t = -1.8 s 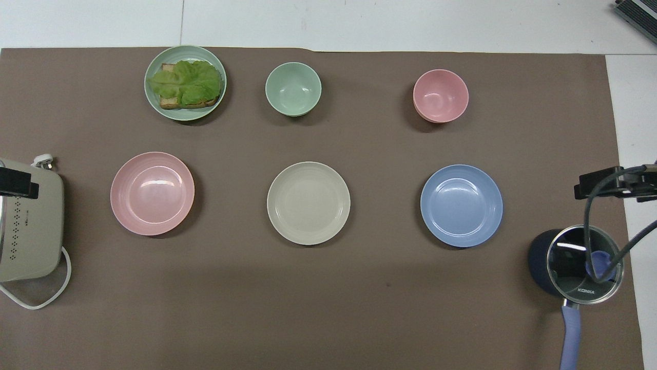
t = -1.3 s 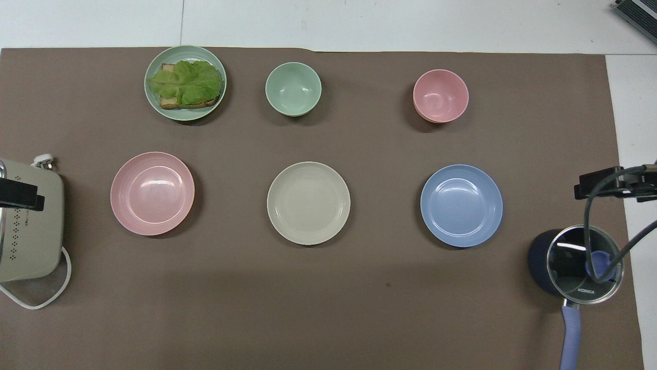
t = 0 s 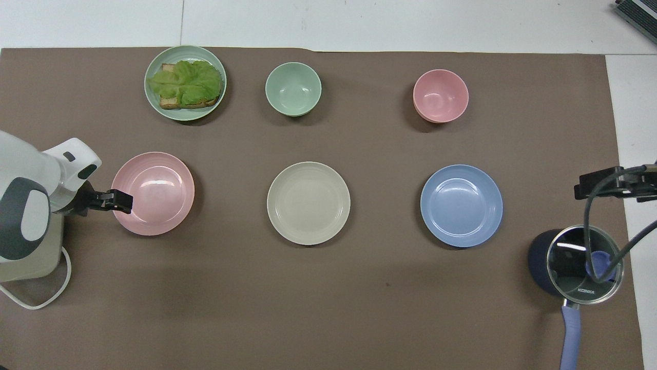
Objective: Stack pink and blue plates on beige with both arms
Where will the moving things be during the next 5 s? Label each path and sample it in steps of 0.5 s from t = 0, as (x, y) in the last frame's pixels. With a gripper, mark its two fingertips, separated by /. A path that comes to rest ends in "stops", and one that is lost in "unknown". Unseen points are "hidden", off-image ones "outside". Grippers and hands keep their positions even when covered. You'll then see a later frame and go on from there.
pink plate: (152, 193) (152, 193) (153, 193) (156, 193) (171, 189) (244, 189) (304, 194) (308, 202) stops
robot's left gripper: (127, 201)/(89, 204) (133, 201)/(100, 204) (117, 196)/(112, 197) (111, 195)/(109, 196) (154, 189)/(152, 189) (223, 189)/(221, 190) (268, 199)/(267, 199) (266, 203)/(265, 203) (277, 194)/(254, 197) (233, 168)/(197, 175) (147, 143)/(106, 152)

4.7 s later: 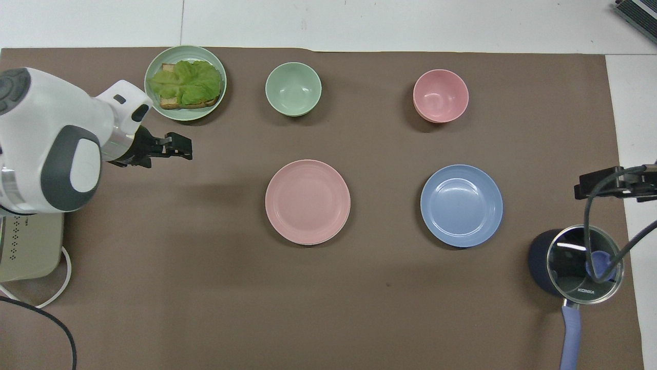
blue plate: (462, 206) (462, 206) (462, 206) (462, 206) (462, 206) (462, 206) (462, 206) (463, 205) (465, 204) (463, 198) (438, 182)
robot's left gripper: (186, 153)/(149, 162) (143, 142)/(101, 148) (101, 148)/(51, 154) (80, 150)/(26, 155) (75, 150)/(20, 155) stops
robot's right gripper: (638, 195)/(580, 192) (628, 195)/(570, 194) (620, 190)/(564, 189) (611, 191)/(557, 191) (568, 184)/(523, 186) (533, 188)/(495, 190) (523, 201)/(488, 203) (513, 203)/(491, 204) (503, 202)/(499, 202) (507, 194)/(504, 194) (493, 169)/(490, 169)

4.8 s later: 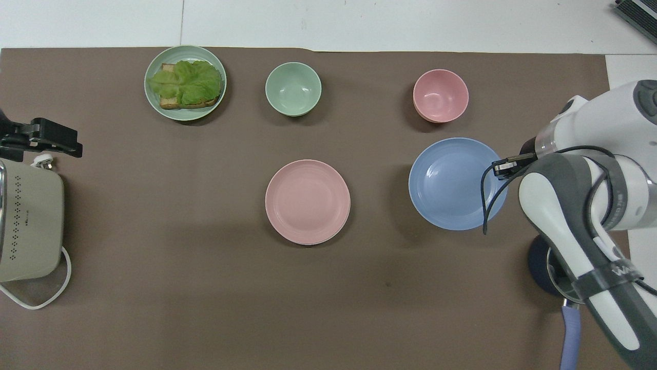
blue plate: (458, 184) (407, 180) (357, 176) (314, 183) (306, 193) (307, 198) stops
robot's right gripper: (504, 177)/(502, 177) (469, 168)/(467, 168) (401, 173)/(398, 173) (359, 180)/(357, 180) (346, 193)/(344, 193) (350, 196)/(348, 196) (356, 198)/(344, 199) (382, 181)/(345, 184) (437, 156)/(395, 158) (486, 151)/(436, 146) (571, 153)/(513, 139)

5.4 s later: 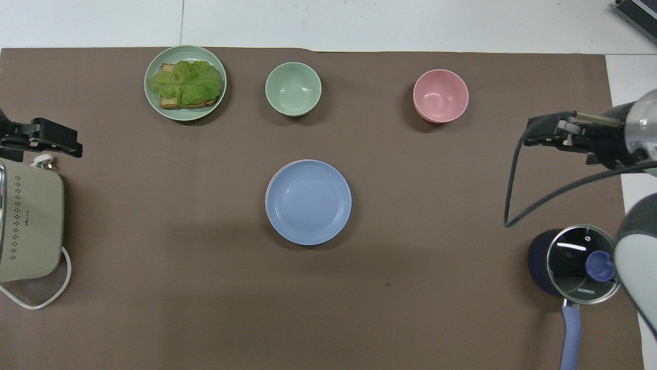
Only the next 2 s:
robot's right gripper: (635, 171)/(576, 149) (646, 182)/(587, 170) (639, 188)/(581, 180) (651, 200)/(590, 193) (652, 201)/(590, 194)

